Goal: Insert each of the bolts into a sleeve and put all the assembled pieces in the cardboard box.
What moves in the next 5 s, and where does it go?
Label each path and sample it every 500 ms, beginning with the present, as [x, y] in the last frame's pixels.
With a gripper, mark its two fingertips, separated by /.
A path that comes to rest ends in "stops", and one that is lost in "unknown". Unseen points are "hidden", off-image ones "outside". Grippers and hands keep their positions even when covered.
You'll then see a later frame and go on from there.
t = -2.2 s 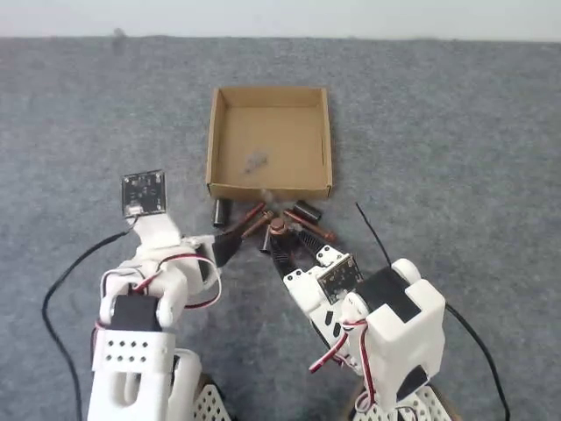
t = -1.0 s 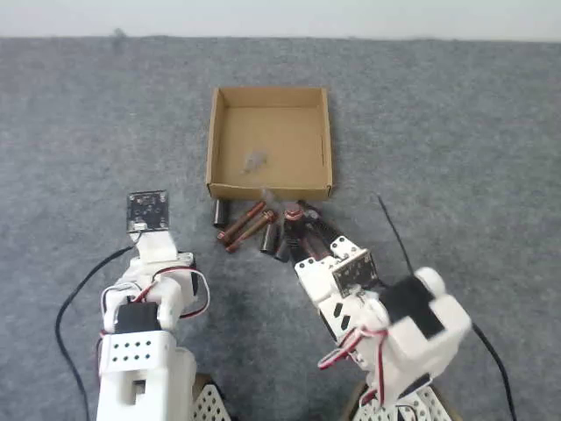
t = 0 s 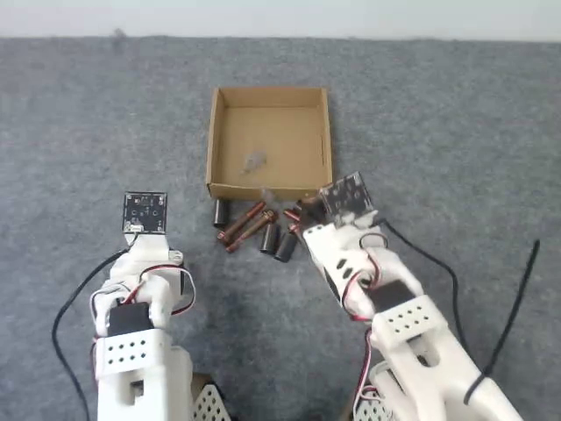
copper bolt: [318, 211] [329, 153] [319, 147] [312, 159] [311, 162] [308, 162] [300, 163] [286, 169] stops
black sleeve: [315, 208] [327, 146] [314, 138] hidden hidden hidden hidden [283, 166] stops
right gripper: [303, 208]/[323, 201] [316, 147]/[337, 141] [306, 142]/[324, 135] [301, 153]/[328, 143] [310, 162]/[337, 152] [302, 220]/[330, 204] [302, 245]/[329, 231] [287, 240]/[316, 238] [274, 244]/[303, 243] [270, 247]/[299, 247] [271, 245]/[299, 246]

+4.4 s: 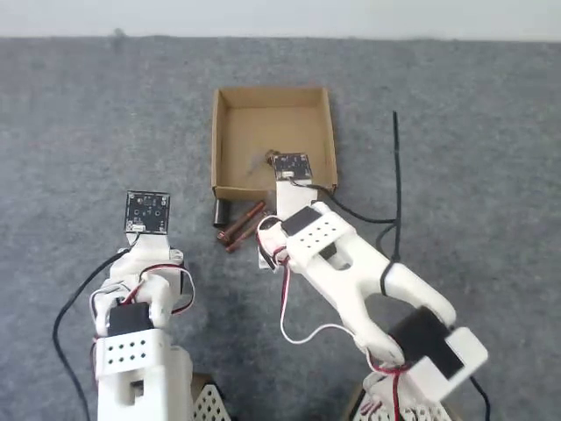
left gripper: [156, 268]/[166, 268] [156, 268]/[166, 268] [156, 268]/[166, 268] [156, 268]/[166, 268] [156, 268]/[166, 268] [156, 268]/[166, 268] [156, 268]/[166, 268] [156, 268]/[166, 268] [158, 268]/[168, 267] [176, 263]/[188, 263] [216, 252]/[232, 250]
right gripper: [270, 247]/[299, 247] [271, 246]/[299, 246] [272, 244]/[300, 246] [272, 244]/[298, 244] [273, 243]/[297, 242] [273, 244]/[295, 241] [273, 245]/[293, 241] [279, 244]/[298, 239] [331, 216]/[349, 213] [399, 192]/[418, 194] [406, 191]/[425, 194]

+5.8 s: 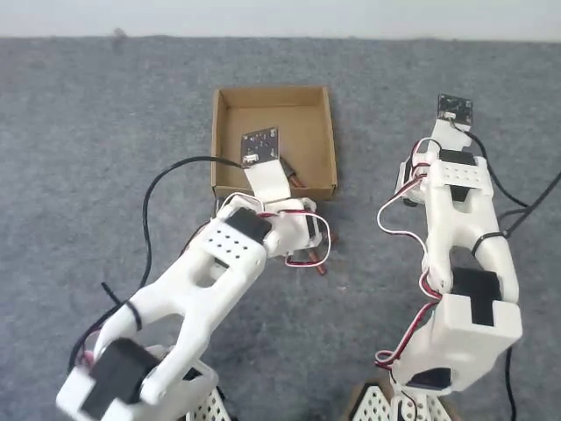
black sleeve: hidden hidden hidden hidden hidden hidden hidden hidden [323, 55] [297, 113] [283, 172]
copper bolt: [308, 248] [307, 248] [303, 248] [297, 248] [294, 262] [267, 249] [203, 240] [164, 243] [153, 246] stops
left gripper: [280, 234]/[303, 228] [286, 237]/[308, 231] [288, 235]/[304, 231] [290, 234]/[300, 232] [292, 244]/[302, 245] [264, 232]/[274, 233] [195, 226]/[205, 224] [153, 229]/[163, 226] [141, 232]/[152, 228] stops
right gripper: [417, 190]/[436, 194] [417, 190]/[436, 194] [417, 190]/[436, 194] [417, 190]/[436, 194] [417, 190]/[436, 194] [411, 186]/[429, 189] [396, 158]/[414, 161] [358, 102]/[377, 101] [311, 58]/[333, 53] [286, 115]/[306, 107] [273, 174]/[293, 165]

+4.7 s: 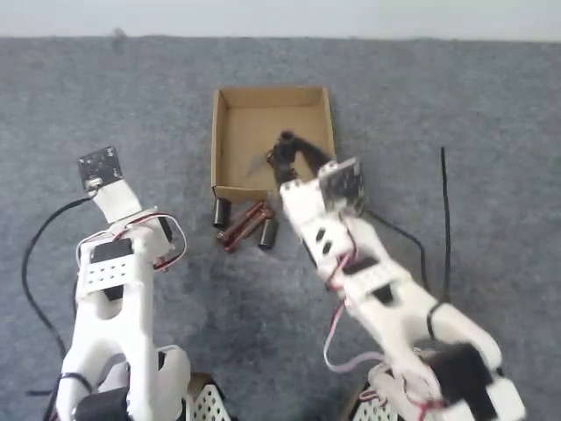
black sleeve: [287, 146] [281, 189] [286, 182] [282, 196] [274, 228] stops
copper bolt: [153, 246] [153, 246] [153, 246] [153, 246] [153, 246] [162, 200] [187, 168] [239, 181] [266, 201] stops
left gripper: [141, 232]/[152, 228] [141, 232]/[152, 228] [141, 232]/[152, 228] [141, 232]/[152, 228] [141, 232]/[152, 228] [153, 185]/[165, 181] [178, 153]/[193, 151] [231, 167]/[248, 169] [259, 189]/[274, 192] [258, 180]/[275, 183] [258, 184]/[276, 187]
right gripper: [277, 148]/[296, 139] [271, 191]/[291, 182] [275, 185]/[295, 176] [272, 199]/[292, 189] [264, 232]/[284, 219] stops

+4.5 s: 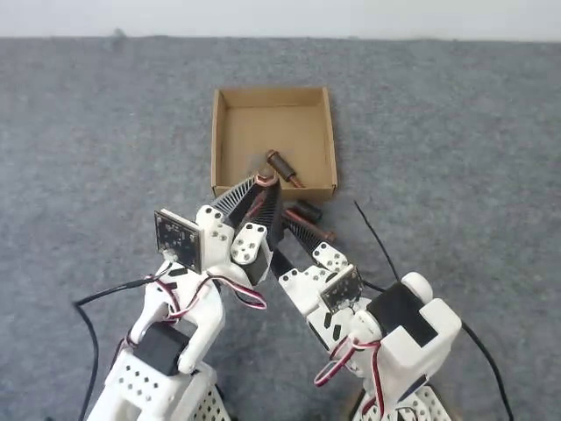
black sleeve: [274, 228] [274, 228] [274, 228] [274, 228] [274, 228] [274, 227] [275, 226] [276, 228] [277, 229] [279, 227] [285, 224]
copper bolt: [267, 196] [268, 198] [269, 201] [270, 204] [273, 213] [275, 221] [276, 225] [278, 230] [280, 232] [282, 232] [287, 228]
left gripper: [258, 180]/[275, 183] [258, 184]/[276, 187] [259, 187]/[276, 191] [260, 192]/[277, 197] [262, 203]/[278, 207] [263, 208]/[282, 213] [260, 209]/[290, 217] [255, 207]/[283, 215] [253, 200]/[278, 207] [257, 208]/[270, 212] [221, 219]/[233, 219]
right gripper: [264, 232]/[284, 219] [264, 232]/[284, 219] [264, 232]/[284, 219] [264, 232]/[284, 219] [265, 232]/[284, 219] [266, 231]/[285, 218] [266, 231]/[285, 218] [267, 231]/[286, 217] [268, 231]/[286, 217] [269, 230]/[288, 216] [276, 225]/[294, 212]

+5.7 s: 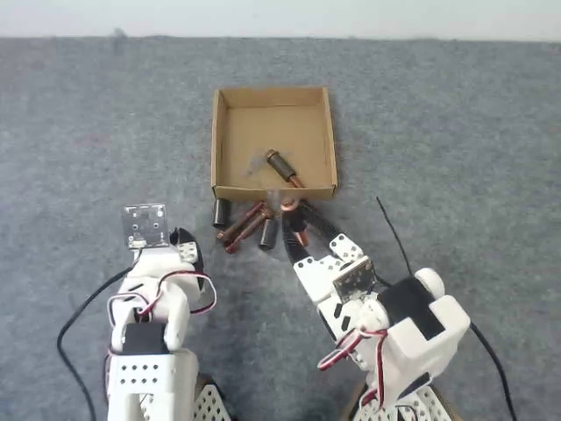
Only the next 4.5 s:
black sleeve: [294, 218] [302, 192] [311, 166] [315, 141] [303, 131] [302, 146] hidden hidden [294, 158] [294, 158]
copper bolt: [295, 222] [304, 197] [314, 172] [318, 149] [307, 139] [307, 152] hidden hidden [297, 162] [297, 162]
left gripper: [172, 233]/[180, 229] [168, 239]/[176, 235] [164, 244]/[173, 240] [161, 248]/[170, 245] stops
right gripper: [285, 218]/[302, 206] [293, 192]/[312, 183] [301, 167]/[321, 159] [305, 144]/[326, 137] [295, 136]/[313, 128] [292, 150]/[312, 140] [286, 156]/[314, 145] [290, 179]/[317, 168] [304, 216]/[329, 205] [320, 252]/[344, 241]

